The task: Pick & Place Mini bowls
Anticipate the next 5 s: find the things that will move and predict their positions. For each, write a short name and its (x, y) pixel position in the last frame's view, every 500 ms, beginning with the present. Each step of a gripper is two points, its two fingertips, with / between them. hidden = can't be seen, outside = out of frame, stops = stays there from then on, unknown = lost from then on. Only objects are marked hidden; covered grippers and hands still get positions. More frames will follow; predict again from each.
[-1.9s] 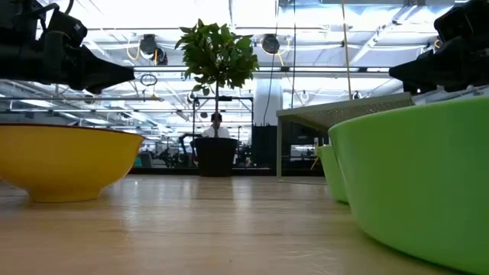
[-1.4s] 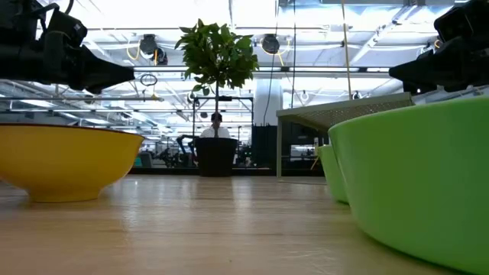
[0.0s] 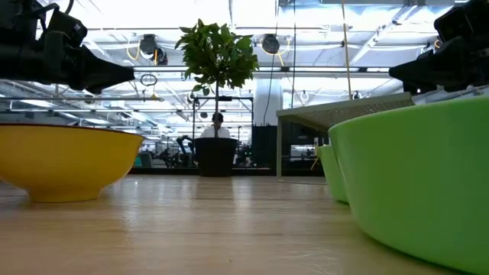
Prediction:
robot's right gripper: (396, 83)/(394, 84) (396, 83)/(394, 84) (396, 83)/(394, 84) (400, 71)/(398, 73) (399, 13)/(397, 16) outside outside outside outside outside outside

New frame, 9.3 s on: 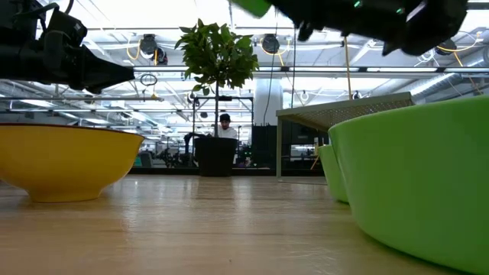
green mini bowl: (251, 2) (262, 22) hidden hidden hidden (306, 8) (324, 35) (339, 70) (351, 94) hidden hidden
robot's right gripper: outside (287, 26)/(287, 26) (284, 20)/(284, 20) outside outside outside (340, 38)/(340, 38) (359, 63)/(359, 63) (370, 91)/(370, 91) (377, 100)/(377, 100) (377, 100)/(378, 100)

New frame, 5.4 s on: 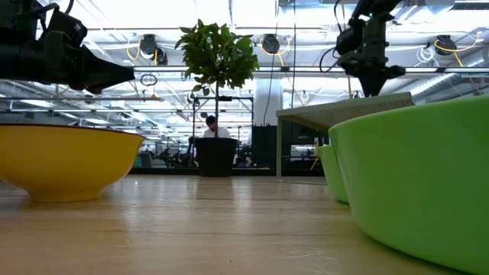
robot's right gripper: (371, 94)/(376, 95) (346, 63)/(351, 67) (321, 17)/(323, 24) outside outside outside/(310, 14) (364, 66)/(358, 75) (376, 100)/(369, 106) (384, 127)/(377, 130) (378, 136)/(372, 139) (371, 136)/(364, 139)

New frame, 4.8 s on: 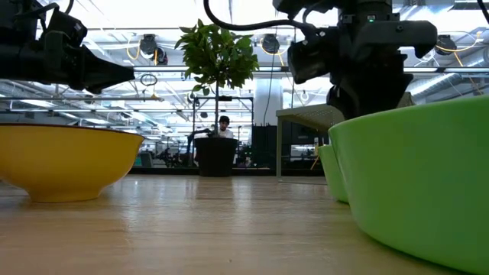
robot's right gripper: (371, 136)/(365, 139) (368, 137)/(362, 140) (374, 144)/(367, 147) (373, 144)/(367, 147) (372, 145)/(365, 147) (372, 146)/(365, 148) stops

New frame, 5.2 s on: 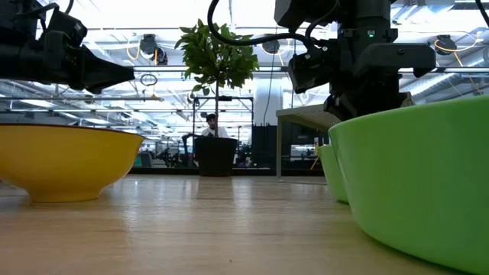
green mini bowl: (374, 174) (373, 174) (372, 174) (371, 174) (371, 174) (370, 170) (368, 162) (365, 154) (352, 100) (330, 50) (318, 30)
robot's right gripper: (368, 146)/(364, 147) (367, 147)/(365, 147) (366, 146)/(365, 146) (365, 146)/(365, 146) (365, 146)/(365, 146) (365, 147)/(365, 147) (365, 147)/(365, 147) (355, 129)/(355, 129) (339, 91)/(339, 91) (321, 45)/(321, 45) (315, 38)/(315, 38)

